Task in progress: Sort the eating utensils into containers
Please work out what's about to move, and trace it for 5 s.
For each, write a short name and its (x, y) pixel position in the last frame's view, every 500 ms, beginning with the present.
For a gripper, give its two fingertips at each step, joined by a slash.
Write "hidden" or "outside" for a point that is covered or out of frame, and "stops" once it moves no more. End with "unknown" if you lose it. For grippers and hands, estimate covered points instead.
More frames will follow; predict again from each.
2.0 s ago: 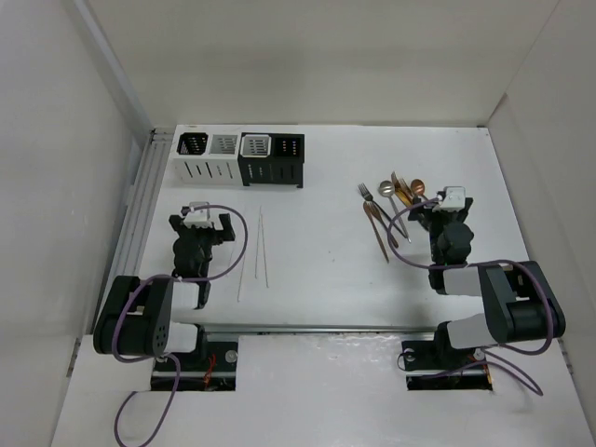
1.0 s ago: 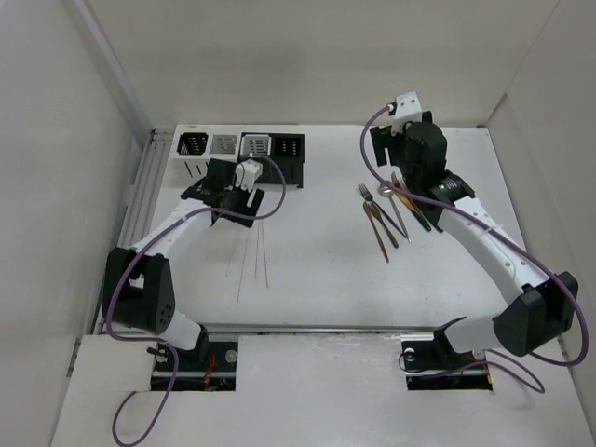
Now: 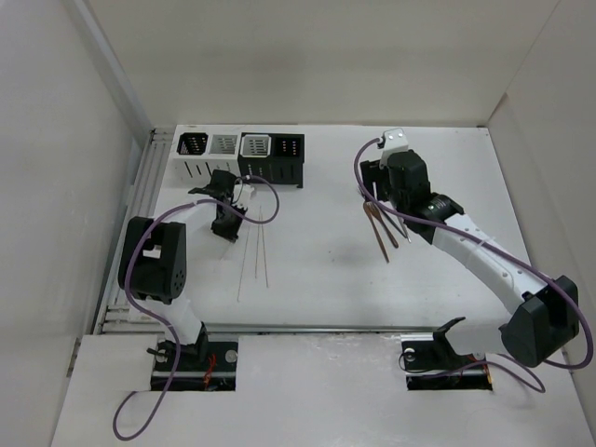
white chopstick: (233, 238) (228, 235) hidden (192, 101) (197, 115) (209, 131) stops
white chopstick: (243, 264) (243, 264) (243, 264) (243, 264) (243, 264) (243, 264) (243, 264) (242, 264) (238, 262) (226, 232) (212, 163)
white chopstick: (258, 242) (258, 242) (258, 242) (258, 242) (258, 242) (258, 242) (258, 242) (258, 242) (263, 244) (282, 254) (279, 263)
white chopstick: (264, 250) (264, 250) (264, 250) (264, 250) (264, 250) (264, 250) (264, 250) (264, 250) (267, 251) (278, 251) (278, 251)
robot's left gripper: (234, 240)/(236, 241) (225, 225)/(227, 226) (212, 164)/(215, 165) (190, 109)/(192, 109) (195, 127)/(198, 127) (179, 128)/(201, 130) (242, 237)/(260, 248) (239, 253)/(251, 263) (241, 257)/(245, 260) (233, 246)/(235, 247) (214, 146)/(216, 146)
robot's right gripper: (367, 180)/(394, 174) (365, 180)/(390, 173) (340, 157)/(362, 148) (321, 134)/(340, 125) (323, 134)/(345, 124) (326, 139)/(355, 127) (335, 168)/(365, 157) (345, 173)/(377, 164) (351, 173)/(383, 165) (354, 173)/(386, 166) (333, 159)/(363, 149)

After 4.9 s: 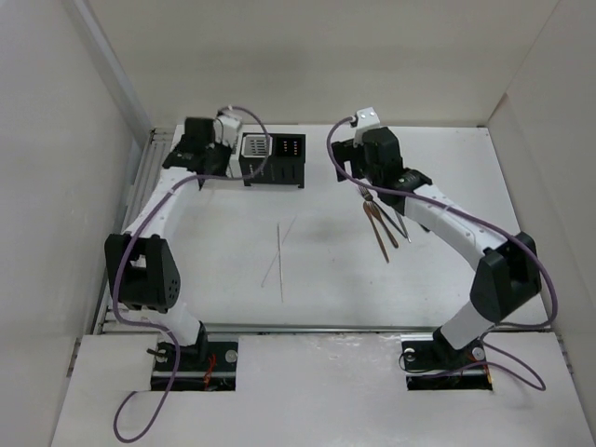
white chopstick: (216, 175) (193, 105) (191, 125) (188, 127) (188, 127) (188, 127) (188, 127) (188, 127) (183, 129) stops
white chopstick: (279, 263) (279, 263) (279, 263) (279, 263) (279, 263) (279, 263) (276, 261) (264, 255) (253, 226) (207, 124) (192, 101)
robot's left gripper: (223, 166)/(225, 167) (190, 96)/(193, 96) (191, 127)/(206, 129) (220, 138)/(237, 147) (264, 220)/(277, 227) (272, 226)/(284, 230) (274, 232)/(282, 235) (277, 232)/(279, 232) (273, 202)/(274, 203) (207, 86)/(210, 87) (189, 81)/(192, 81)
robot's right gripper: (338, 162)/(369, 152) (309, 136)/(336, 123) (313, 138)/(340, 125) (332, 155)/(361, 143) (350, 186)/(380, 178) (361, 191)/(391, 185) (369, 190)/(400, 185) (372, 192)/(403, 188) (369, 191)/(399, 186) (333, 169)/(360, 160) (313, 151)/(338, 139)

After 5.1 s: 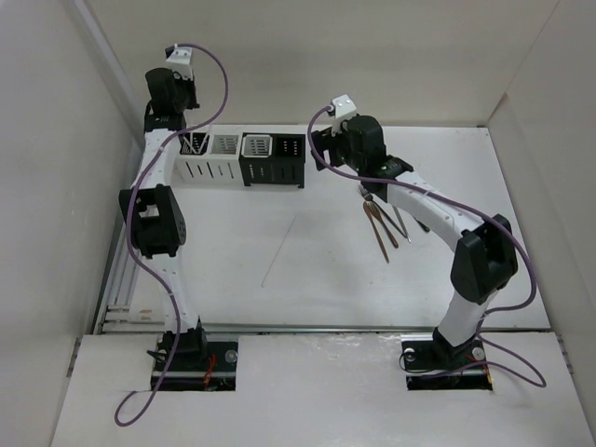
white chopstick: (191, 102) (203, 121) stops
white chopstick: (278, 251) (278, 251) (278, 251) (277, 251) (270, 247) (273, 234) (208, 101) (194, 107) (196, 121) (202, 125) (203, 126)
robot's left gripper: (192, 86)/(195, 87) (191, 110)/(206, 112) (228, 139)/(249, 147) (272, 230)/(288, 242) (281, 239)/(283, 240) (287, 219)/(288, 221) (212, 80)/(215, 80) (188, 94)/(190, 94) (195, 121)/(199, 121) (182, 121)/(197, 120) (153, 113)/(171, 110)
robot's right gripper: (312, 151)/(337, 139) (313, 152)/(339, 140) (334, 165)/(365, 154) (351, 185)/(383, 177) (366, 193)/(399, 187) (367, 194)/(401, 190) (339, 177)/(369, 167) (319, 169)/(346, 155) (335, 166)/(362, 155) (376, 188)/(391, 184) (370, 232)/(384, 228)

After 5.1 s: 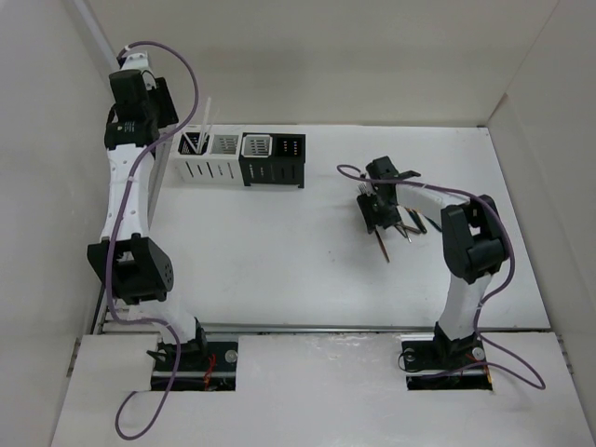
copper knife: (375, 231) (372, 233) (356, 207) (315, 123) (285, 119) (282, 137) (277, 134) stops
copper spoon: (434, 206) (434, 206) (434, 206) hidden (434, 206) (434, 206) (434, 206) (434, 206) (434, 206) (421, 183) (353, 113)
robot's left gripper: (151, 114)/(170, 110) (148, 121)/(167, 117) (146, 123)/(165, 118) (136, 126)/(154, 121) (122, 135)/(139, 128) stops
robot's right gripper: (368, 232)/(383, 228) (372, 235)/(372, 235) (362, 224)/(362, 224) (307, 107)/(307, 107) (284, 123)/(284, 123) (283, 142)/(304, 133) (428, 145)/(438, 144) (428, 199)/(439, 197) (430, 203)/(434, 202) (436, 198)/(436, 198) (313, 82)/(313, 82)

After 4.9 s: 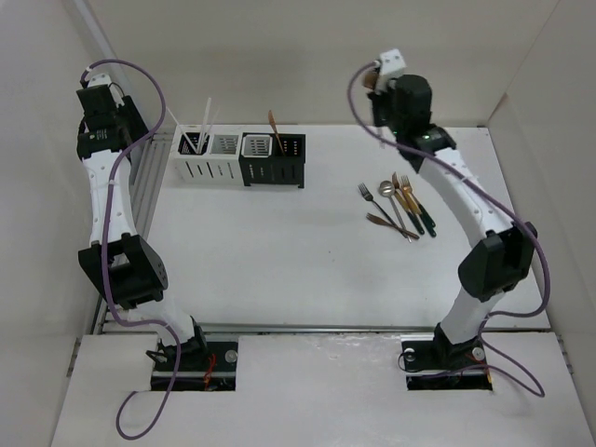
copper spoon: (376, 108) (276, 131) (254, 140) (241, 143) stops
gold fork with dark green handle: (418, 200) (418, 200) (418, 200) hidden (421, 200) (436, 198) (436, 198) (445, 195) (448, 173) (369, 118) (288, 113)
robot's left gripper: (123, 138)/(141, 131) (125, 141)/(143, 134) (127, 142)/(144, 135) (129, 142)/(146, 135) (132, 142)/(149, 135) (132, 142)/(149, 135) (132, 143)/(149, 136) (131, 143)/(148, 137) (130, 144)/(147, 137) (197, 128)/(219, 126) (271, 121)/(283, 129)
robot's right gripper: (376, 102)/(376, 102) (254, 117)/(254, 117) (248, 138)/(262, 128) (311, 97)/(335, 87) (417, 212)/(421, 212) (419, 206)/(427, 205) (441, 201)/(459, 199) (446, 205)/(450, 205) (447, 202)/(449, 202) (372, 126)/(374, 125) (285, 134)/(286, 132)

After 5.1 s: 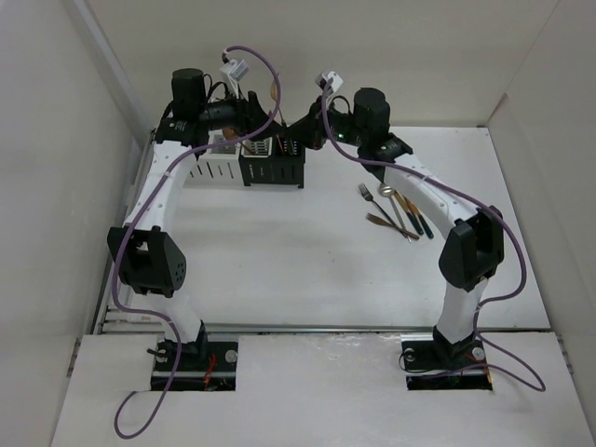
gold fork with dark green handle: (280, 114) (279, 114) (266, 111) (217, 105) (215, 119) (227, 133) (232, 139) stops
gold knife with dark green handle: (417, 211) (417, 211) (417, 211) (417, 211) (417, 211) (417, 211) (417, 211) (417, 211) (421, 208) (430, 199) (365, 104)
robot's left gripper: (272, 120)/(284, 128) (280, 119)/(287, 122) (287, 123)/(288, 123) (229, 113)/(232, 113) (215, 129)/(218, 128) (216, 137)/(226, 137) (202, 136)/(219, 136) (168, 126)/(193, 122) (157, 129)/(181, 123) (150, 132)/(185, 123) (157, 133)/(191, 125)
robot's right gripper: (283, 132)/(284, 131) (280, 131)/(281, 130) (278, 135)/(282, 131) (279, 139)/(295, 122) (294, 134)/(310, 121) (319, 145)/(338, 136) (412, 190)/(422, 189) (426, 221)/(437, 221) (422, 223)/(432, 223) (432, 218)/(435, 218) (385, 127)/(388, 126)

